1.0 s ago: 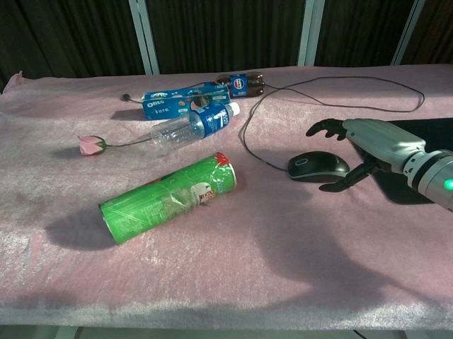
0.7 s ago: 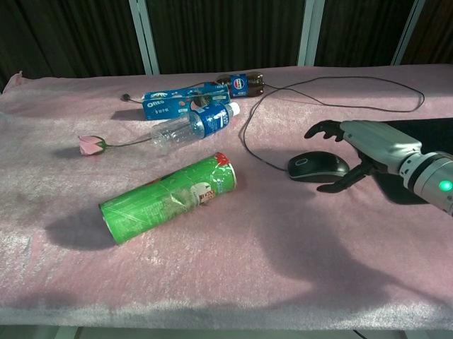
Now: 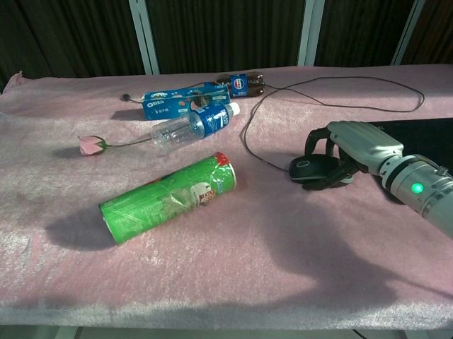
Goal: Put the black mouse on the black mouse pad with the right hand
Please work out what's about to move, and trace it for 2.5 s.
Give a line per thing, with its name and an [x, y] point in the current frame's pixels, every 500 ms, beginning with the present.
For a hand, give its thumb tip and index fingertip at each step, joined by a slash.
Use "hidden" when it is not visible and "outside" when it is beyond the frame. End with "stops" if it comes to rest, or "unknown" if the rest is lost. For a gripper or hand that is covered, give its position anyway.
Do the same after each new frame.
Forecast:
black wired mouse: [321, 170] [330, 155] [409, 138] [443, 153] [446, 150] [446, 150]
right robot hand: [304, 186]/[308, 156] [310, 170]/[317, 139] [388, 154]/[395, 122] [436, 169]/[446, 140] [444, 166]/[440, 126] outside

